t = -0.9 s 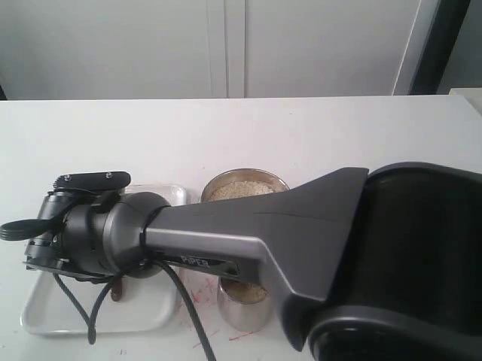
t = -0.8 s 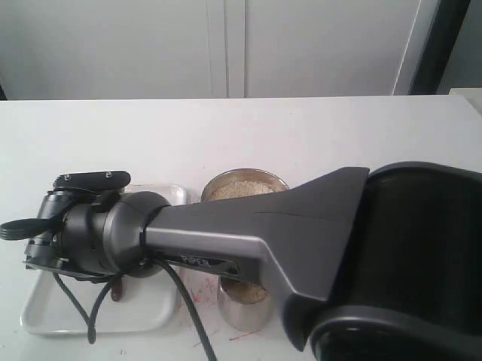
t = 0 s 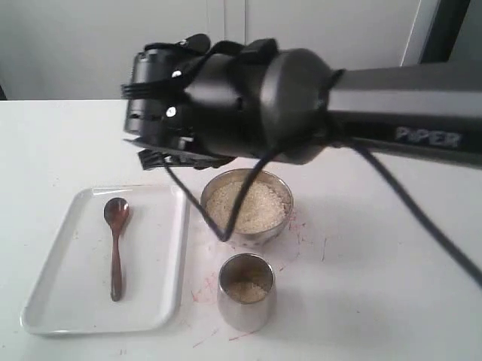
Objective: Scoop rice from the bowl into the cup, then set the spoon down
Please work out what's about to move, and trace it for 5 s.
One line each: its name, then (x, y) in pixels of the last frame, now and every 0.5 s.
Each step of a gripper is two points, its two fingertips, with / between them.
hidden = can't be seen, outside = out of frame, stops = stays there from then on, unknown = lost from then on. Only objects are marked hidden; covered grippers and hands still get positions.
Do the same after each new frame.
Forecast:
robot's right gripper: (213, 149)/(236, 141) (346, 99)/(376, 89) outside outside outside outside outside outside outside outside outside

